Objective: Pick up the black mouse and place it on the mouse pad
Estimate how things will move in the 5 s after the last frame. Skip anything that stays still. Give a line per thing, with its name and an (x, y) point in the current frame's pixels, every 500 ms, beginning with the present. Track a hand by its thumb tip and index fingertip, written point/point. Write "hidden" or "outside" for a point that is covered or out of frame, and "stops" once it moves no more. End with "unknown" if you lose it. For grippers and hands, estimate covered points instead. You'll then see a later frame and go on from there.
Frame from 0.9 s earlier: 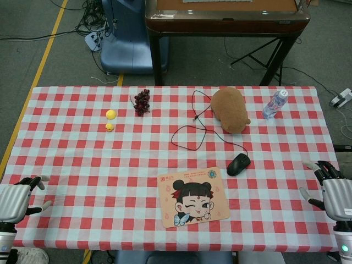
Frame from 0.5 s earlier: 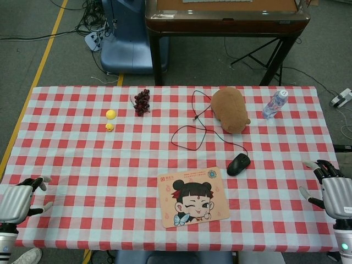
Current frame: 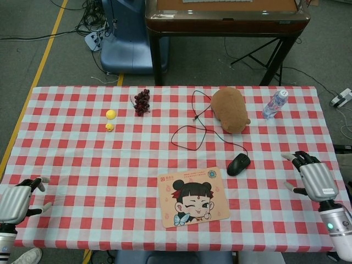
black wired mouse: (239, 164) (239, 164) (239, 164) (239, 164) (239, 164) (239, 164) (237, 163) (234, 162) (224, 169) (213, 179) (204, 191)
left robot hand: (51, 203)/(49, 180) (49, 202)/(47, 179) (47, 202)/(46, 179) (46, 201)/(44, 178) (47, 201)/(44, 178) (46, 201)/(44, 178) (45, 200)/(43, 178) (45, 200)/(43, 178) (44, 200)/(42, 177) (42, 199)/(40, 177) (40, 199)/(37, 176)
right robot hand: (285, 183)/(282, 155) (264, 175)/(253, 151) (253, 171)/(240, 150) (246, 169)/(231, 150) (244, 170)/(229, 151) (244, 170)/(231, 153) (243, 169)/(231, 155) (240, 169)/(228, 154) (230, 174)/(217, 160) (219, 183)/(205, 171) (211, 192)/(194, 185)

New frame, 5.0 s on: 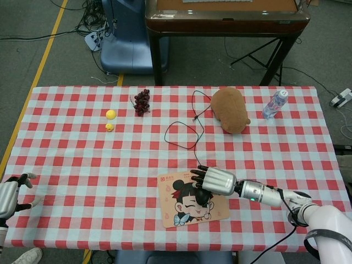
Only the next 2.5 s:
left robot hand: (40, 199)/(36, 176) (40, 198)/(36, 176) (39, 198)/(35, 176) (40, 199)/(37, 177) (44, 200)/(42, 178) (50, 201)/(48, 179)
right robot hand: (211, 193)/(194, 186) (209, 197)/(191, 194) (208, 199)/(189, 196) (206, 198)/(181, 189) (224, 190)/(206, 176) (263, 184)/(250, 161)

